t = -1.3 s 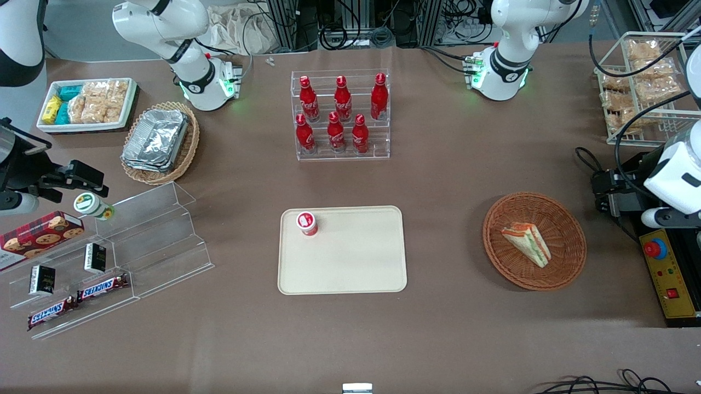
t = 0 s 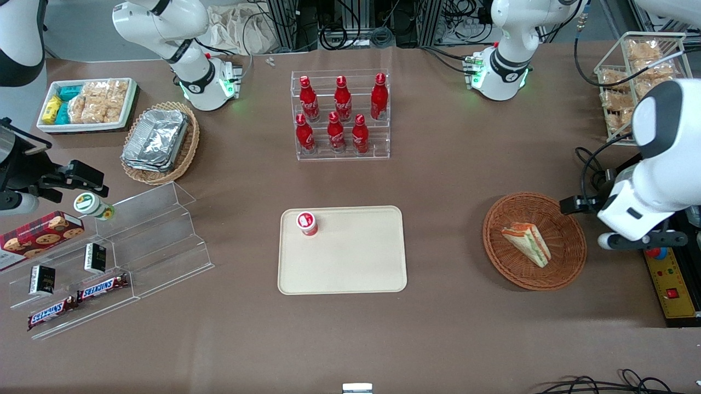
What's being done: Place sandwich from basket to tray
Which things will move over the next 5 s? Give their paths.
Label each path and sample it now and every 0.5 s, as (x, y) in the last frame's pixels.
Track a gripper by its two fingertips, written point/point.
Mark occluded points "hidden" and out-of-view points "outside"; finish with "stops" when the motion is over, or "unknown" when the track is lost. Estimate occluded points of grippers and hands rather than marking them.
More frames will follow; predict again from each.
wrapped triangular sandwich: (528, 242) (528, 242) (528, 242) (528, 242) (528, 240) (500, 237) (466, 234) (432, 230) (414, 232) (400, 235) (387, 238)
gripper: (564, 214)/(605, 211) (538, 228)/(572, 220) (526, 241)/(554, 227) (525, 245)/(549, 231) (523, 246)/(543, 233) (531, 234)/(537, 230) (504, 218)/(509, 216) (434, 218)/(440, 217) (404, 230)/(409, 229) (387, 232)/(392, 232) (380, 235)/(397, 234)

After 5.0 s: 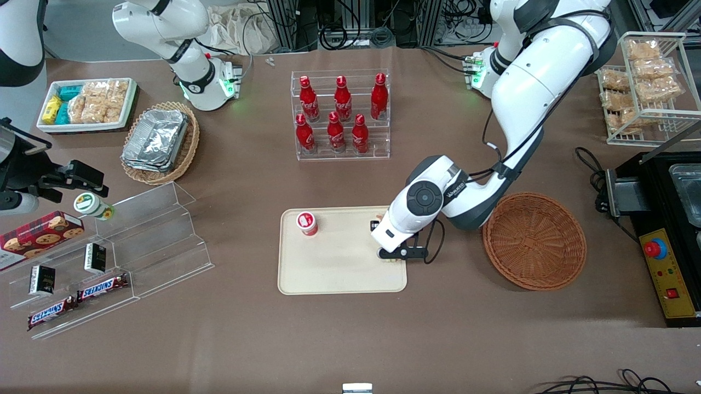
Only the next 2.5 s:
gripper: (381, 234)/(397, 234) (378, 237)/(407, 235) (408, 228)/(442, 225) (455, 217)/(492, 215) (509, 210)/(552, 213) (558, 206)/(605, 211)

